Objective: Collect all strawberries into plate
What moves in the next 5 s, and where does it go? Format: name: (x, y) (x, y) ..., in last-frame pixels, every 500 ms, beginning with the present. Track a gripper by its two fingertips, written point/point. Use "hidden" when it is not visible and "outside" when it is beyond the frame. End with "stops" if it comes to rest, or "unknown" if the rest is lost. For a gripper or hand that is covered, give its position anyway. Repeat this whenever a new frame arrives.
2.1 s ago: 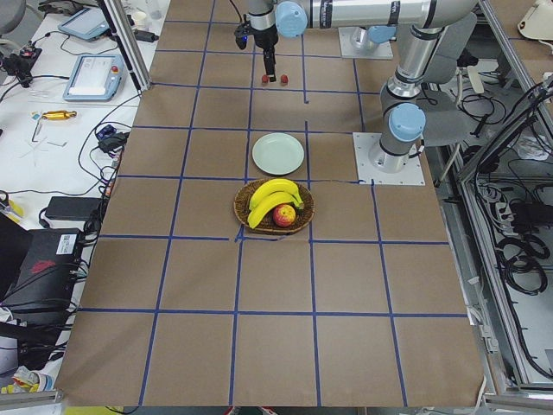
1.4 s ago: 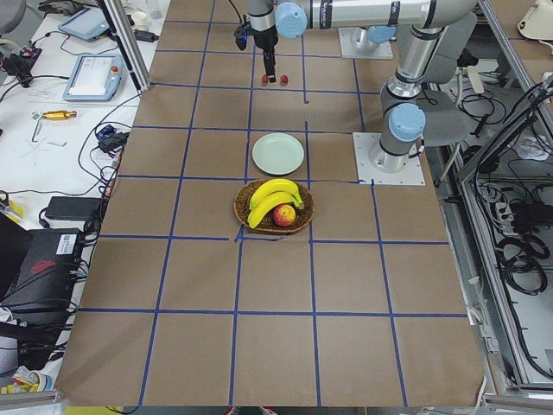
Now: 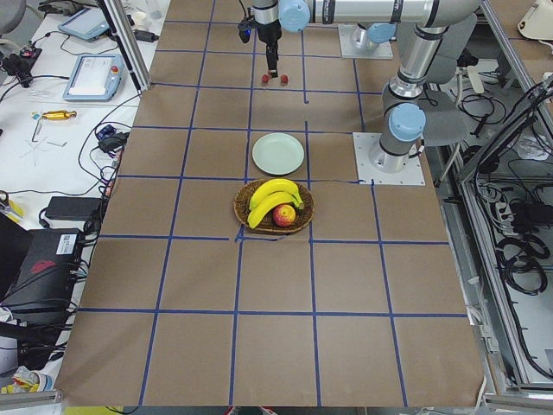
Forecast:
robot's left gripper: (275, 78)/(276, 63) (274, 80)/(275, 64) (274, 82)/(275, 66) (274, 84)/(274, 69) (268, 93)/(268, 78) (260, 98)/(260, 83) (256, 92)/(255, 76) (259, 92)/(258, 76) (259, 94)/(258, 78) stops
robot's right gripper: outside (261, 2)/outside (263, 4)/outside (266, 10)/outside (268, 20)/(267, 10) (272, 43)/(270, 33) (279, 59)/(277, 48) (274, 66)/(274, 56) (272, 71)/(272, 61) (273, 74)/(274, 64) (273, 75)/(274, 67)

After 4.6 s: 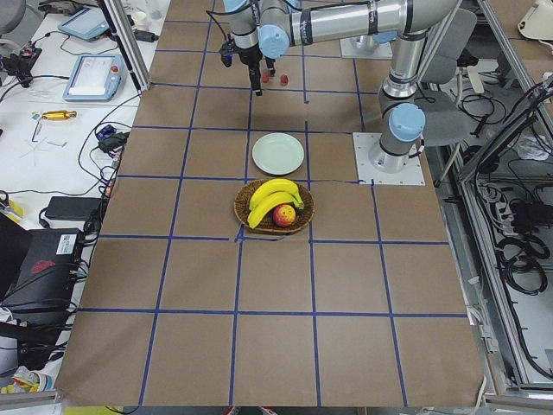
red strawberry: (271, 71) (270, 70) (269, 69) (268, 74) (266, 82) (265, 90) (274, 98) (282, 103) stops
robot's right gripper: (273, 74)/(274, 64) (273, 75)/(274, 67) (272, 73)/(272, 69) (262, 64)/(263, 60) (262, 76)/(263, 73) (265, 94)/(265, 90) (267, 98)/(267, 92) (269, 97)/(269, 89) (268, 87)/(269, 76) (264, 80)/(264, 67) (264, 76)/(262, 63)

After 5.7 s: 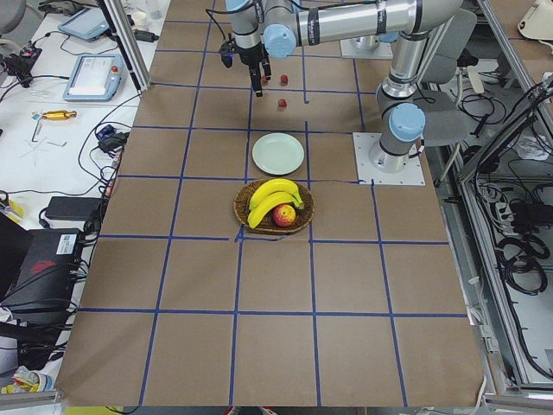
red strawberry: (265, 79) hidden hidden hidden hidden hidden hidden hidden (265, 95) stops
robot's right gripper: (268, 80)/(265, 67) (267, 83)/(264, 72) (267, 85)/(264, 74) (265, 85)/(263, 77) (262, 82)/(261, 78) (257, 83)/(256, 79) (263, 94)/(262, 90) (265, 97)/(264, 92) (266, 91)/(264, 81) (279, 74)/(274, 62) (292, 77)/(288, 64)

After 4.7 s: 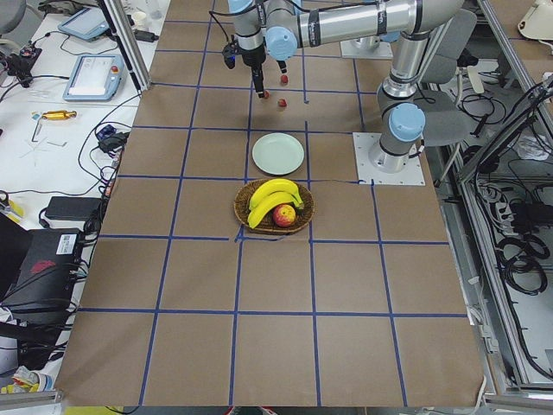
red strawberry: (284, 80) (284, 80) (284, 80) (284, 80) (284, 80) (284, 80) (280, 76) (276, 73) hidden hidden (254, 92)
robot's right gripper: (285, 74)/(280, 61) (293, 78)/(290, 66) (289, 82)/(288, 68) (286, 85)/(286, 71) (288, 85)/(289, 72) (288, 84)/(289, 75) (286, 81)/(286, 77) (275, 74)/(275, 71) (264, 73)/(265, 69) (257, 86)/(257, 82) (260, 99)/(260, 96)

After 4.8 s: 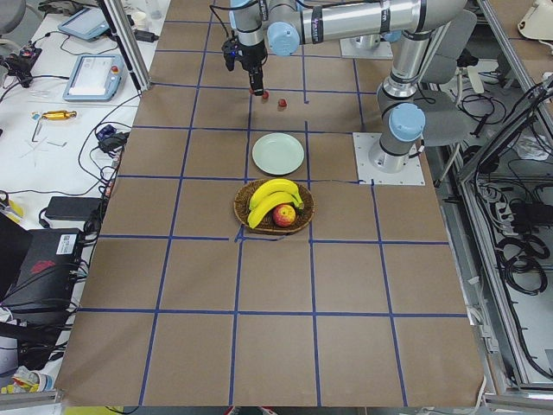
red strawberry: (253, 90) (257, 96) (260, 102) stops
robot's left gripper: (261, 96)/(260, 79) (262, 96)/(260, 79) (262, 96)/(260, 80) (262, 96)/(260, 80) (262, 96)/(260, 80) (258, 97)/(256, 81) (257, 96)/(255, 80) (253, 96)/(253, 81) (254, 101)/(256, 86) (257, 107)/(260, 91) (258, 112)/(263, 97)
robot's right gripper: (258, 96)/(258, 92) (263, 103)/(263, 100) (266, 106)/(266, 101) (268, 103)/(267, 93) (267, 82)/(266, 69) (270, 40)/(269, 28) (268, 10)/outside (265, 1)/outside stops

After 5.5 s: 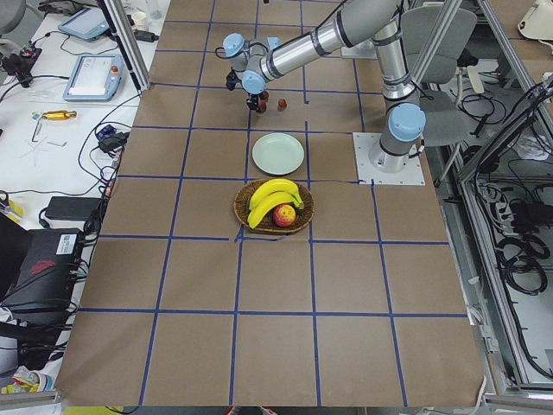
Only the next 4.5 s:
red strawberry: (262, 105) (261, 104) (260, 104) (262, 115) (266, 138) (269, 153) (271, 163) stops
robot's left gripper: (259, 113)/(263, 100) (262, 111)/(264, 104) (262, 109)/(264, 104) (260, 113)/(263, 108) (265, 143)/(269, 137) (270, 158)/(274, 152) (267, 157)/(275, 143) (267, 135)/(274, 120) (273, 114)/(278, 100) (278, 104)/(282, 89)

